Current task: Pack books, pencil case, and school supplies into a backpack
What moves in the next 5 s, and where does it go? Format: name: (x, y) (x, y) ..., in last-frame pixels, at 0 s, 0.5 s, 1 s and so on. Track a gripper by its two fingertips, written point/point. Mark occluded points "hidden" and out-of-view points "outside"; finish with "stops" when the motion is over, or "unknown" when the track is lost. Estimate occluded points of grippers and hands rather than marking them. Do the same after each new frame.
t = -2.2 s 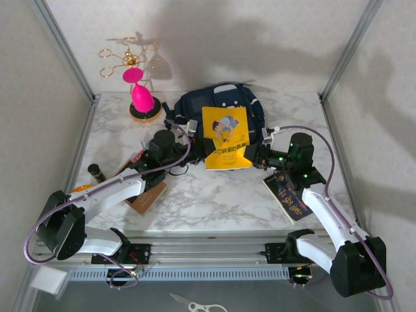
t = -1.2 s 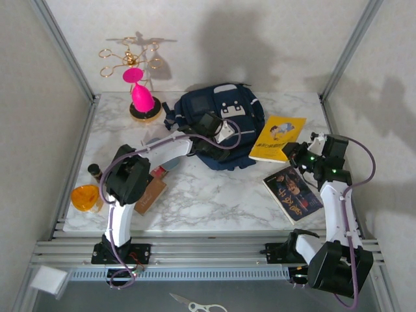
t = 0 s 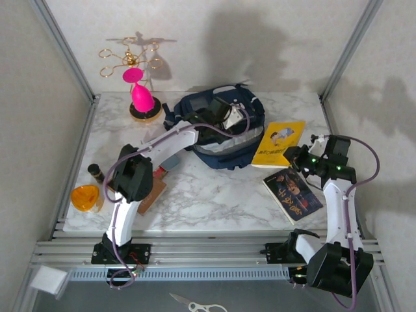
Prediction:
yellow book: (278, 144) (250, 145) (226, 132) (222, 130) (219, 128) (216, 127) hidden hidden hidden hidden hidden
dark blue book: (292, 194) (292, 194) (292, 194) (292, 194) (292, 194) (292, 194) (292, 194) (292, 194) (292, 194) (290, 190) (285, 180)
navy backpack: (219, 127) (219, 133) (221, 138) (219, 138) (218, 137) (216, 137) (215, 137) stops
left gripper: (233, 133)/(230, 136) (228, 121)/(226, 123) (223, 118)/(221, 120) (221, 120)/(218, 123) (218, 122)/(216, 125) (216, 125)/(213, 127) (242, 142)/(238, 149) (268, 159)/(264, 170) (281, 169)/(274, 180) (280, 181)/(272, 191) (276, 201)/(269, 213)
right gripper: (281, 153)/(283, 157) (257, 151)/(259, 155) (228, 136)/(230, 140) (230, 140)/(233, 145) (232, 143)/(236, 151) (235, 146)/(239, 157) (260, 160)/(265, 175) (286, 174)/(291, 192) (298, 187)/(303, 209) (299, 181)/(304, 206) (298, 154)/(308, 182)

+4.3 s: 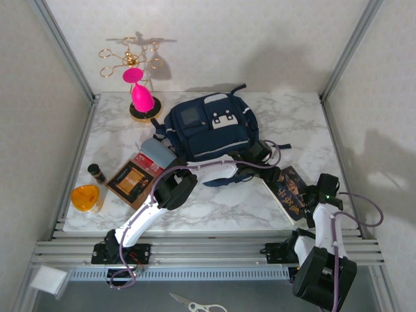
dark blue book: (292, 194) (287, 184) (283, 178) (283, 178) (283, 179) (282, 181) (280, 184) (280, 184) (278, 183) (274, 181) (274, 181)
left gripper: (281, 172)/(274, 183) (278, 193)/(270, 204) (279, 187)/(272, 199) (285, 160)/(279, 171) (286, 160)/(280, 171) (280, 169)/(274, 179) (270, 181)/(265, 192) (273, 174)/(268, 186) (270, 175)/(264, 186) (266, 177)/(260, 188) (265, 177)/(259, 188)
right gripper: (299, 191)/(303, 216) (299, 165)/(307, 191) (301, 152)/(312, 180) (300, 165)/(310, 194) (291, 175)/(300, 206) (290, 168)/(301, 198) (292, 160)/(307, 188) (293, 166)/(307, 195) (286, 169)/(299, 200) (280, 169)/(293, 198) (280, 176)/(288, 195)

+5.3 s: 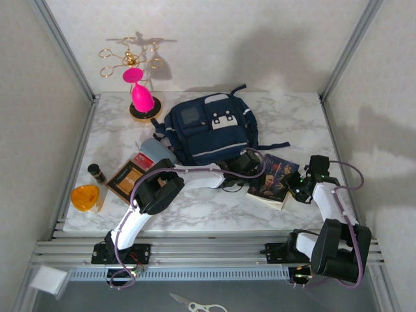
dark blue book: (274, 181) (274, 179) (276, 162) (266, 143) (252, 136) (252, 136) (254, 134) (255, 134) (264, 141) (277, 151) (284, 154)
left gripper: (265, 177)/(259, 188) (268, 176)/(263, 187) (258, 154)/(255, 166) (246, 134)/(244, 146) (244, 132)/(241, 144) (242, 132)/(240, 139) (244, 130)/(241, 136) (243, 133)/(240, 139) (240, 135)/(237, 145) (239, 158)/(232, 169) (238, 168)/(231, 174)
right gripper: (281, 181)/(286, 189) (286, 180)/(289, 185) (289, 161)/(291, 164) (280, 138)/(282, 142) (266, 134)/(269, 138) (263, 141)/(269, 153) (259, 144)/(267, 162) (262, 143)/(266, 153) (268, 150)/(271, 155) (276, 159)/(279, 163) (282, 162)/(285, 166)

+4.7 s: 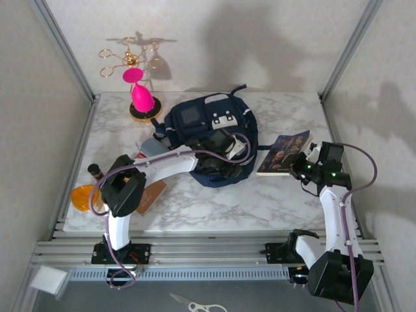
dark blue book: (284, 154) (284, 154) (259, 153) (244, 146) (228, 140) (221, 135) (220, 133) hidden hidden hidden hidden
left gripper: (241, 170)/(231, 179) (235, 168)/(231, 172) (240, 132)/(238, 135) (238, 130)/(235, 133) (235, 128)/(233, 131) (234, 127)/(231, 131) (234, 131)/(230, 136) (224, 141)/(219, 150) (172, 161)/(175, 171) (146, 194)/(152, 200) (140, 198)/(146, 203)
right gripper: (282, 162)/(285, 166) (282, 162)/(285, 166) (263, 161)/(266, 165) (251, 153)/(254, 160) (238, 145)/(241, 155) (229, 147)/(232, 156) (230, 152)/(232, 159) (233, 154)/(234, 162) (193, 163)/(195, 172) (162, 171)/(164, 181) (151, 176)/(156, 187)

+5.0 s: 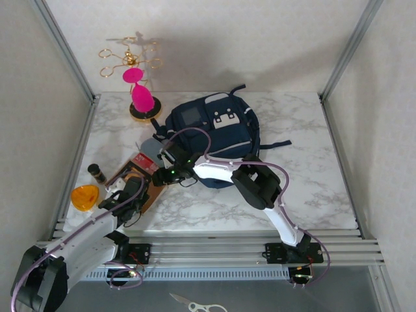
brown book: (135, 185) (134, 185) (145, 183) (157, 181) (183, 139) (200, 145) (204, 138) (201, 132) (213, 129) (227, 125) (227, 127)
flat red box: (149, 166) (149, 166) hidden hidden (157, 166) stops
left gripper: (140, 198)/(146, 203) (140, 199)/(146, 203) (141, 175)/(146, 184) (142, 152)/(146, 165) (153, 133)/(156, 147) (182, 125)/(178, 153) (187, 124)/(183, 155) (190, 127)/(187, 145) (203, 124)/(199, 136) (218, 119)/(213, 128) (218, 121)/(213, 129)
right gripper: (151, 176)/(156, 187) (153, 179)/(157, 185) (159, 175)/(161, 180) (164, 172)/(165, 175) (192, 133)/(195, 136) (207, 134)/(209, 137) (216, 130)/(218, 134) (219, 135)/(222, 139) (224, 137)/(227, 142) (229, 136)/(233, 142) (235, 136)/(248, 159)

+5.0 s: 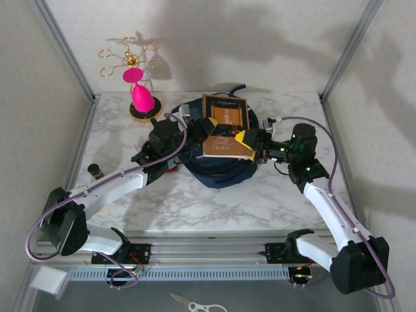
brown book: (227, 127) (232, 123) (237, 125) (235, 126) (270, 132) (287, 138) (274, 143) (262, 148) (232, 150) (221, 144) (220, 140)
navy backpack: (213, 138) (213, 138) (213, 138) (213, 138) (213, 138) (213, 139) (214, 141) (214, 143) (216, 146) stops
left gripper: (218, 121)/(213, 129) (223, 118)/(218, 126) (229, 120)/(224, 127) (226, 122)/(229, 134) (238, 150)/(233, 161) (244, 161)/(236, 170) (243, 146)/(238, 153) (243, 132)/(240, 135) (247, 125)/(244, 129) stops
right gripper: (235, 136)/(248, 159) (239, 136)/(250, 159) (247, 133)/(254, 157) (246, 140)/(250, 147) (274, 144)/(277, 149) (287, 148)/(290, 152) (277, 154)/(279, 158) (267, 159)/(269, 163) (238, 159)/(241, 163) (231, 152)/(236, 160) (232, 155)/(236, 162)

